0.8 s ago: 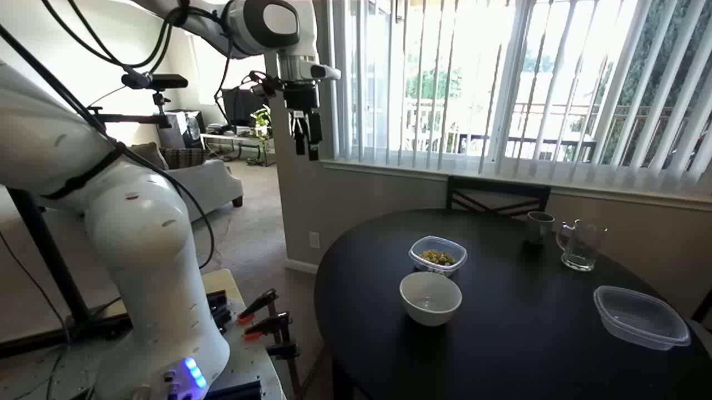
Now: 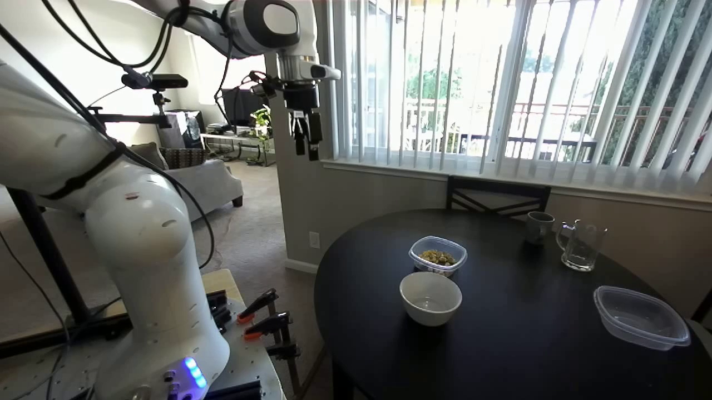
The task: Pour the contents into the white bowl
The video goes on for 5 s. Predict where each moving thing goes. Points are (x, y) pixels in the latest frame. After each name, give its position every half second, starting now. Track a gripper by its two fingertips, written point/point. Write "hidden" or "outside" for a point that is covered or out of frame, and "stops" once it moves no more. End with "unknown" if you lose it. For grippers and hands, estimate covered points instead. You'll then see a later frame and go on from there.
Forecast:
clear plastic container with bluish rim: (437, 257) (437, 257) (437, 257) (437, 257) (437, 257) (437, 257) (438, 257) (442, 250) (446, 244) (442, 215) (444, 203)
small yellow-brown food pieces: (437, 258) (437, 258) (437, 258) (437, 258) (437, 258) (438, 259) (439, 260) (441, 255) (444, 250) (442, 222) (442, 213)
gripper: (314, 160)/(302, 156) (319, 159)/(307, 154) (371, 184)/(366, 171) (397, 227)/(401, 210) (409, 248)/(420, 232) (422, 264)/(437, 249) (431, 269)/(444, 258) (437, 262)/(441, 258) (437, 255)/(439, 254) (436, 214)/(436, 213) (437, 195)/(438, 194)

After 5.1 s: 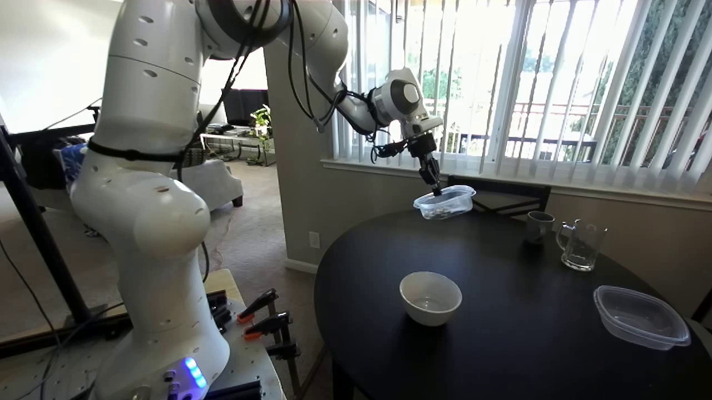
clear plastic container with bluish rim: (445, 202) (445, 218) (448, 240) (443, 252) (426, 254) (420, 257) (426, 257) (432, 256) (438, 256) (442, 255) (457, 231)
small yellow-brown food pieces: (443, 212) (443, 230) (444, 253) (440, 269) (427, 279) (427, 292) (429, 296) stops
gripper: (439, 195)/(439, 195) (439, 207)/(440, 206) (441, 226)/(442, 226) (436, 233)/(437, 234) (419, 230)/(420, 231) (412, 233)/(413, 234) (419, 231)/(420, 232) (424, 228)/(425, 230) (428, 226)/(429, 227) (429, 226)/(430, 228) (441, 202)/(442, 204)

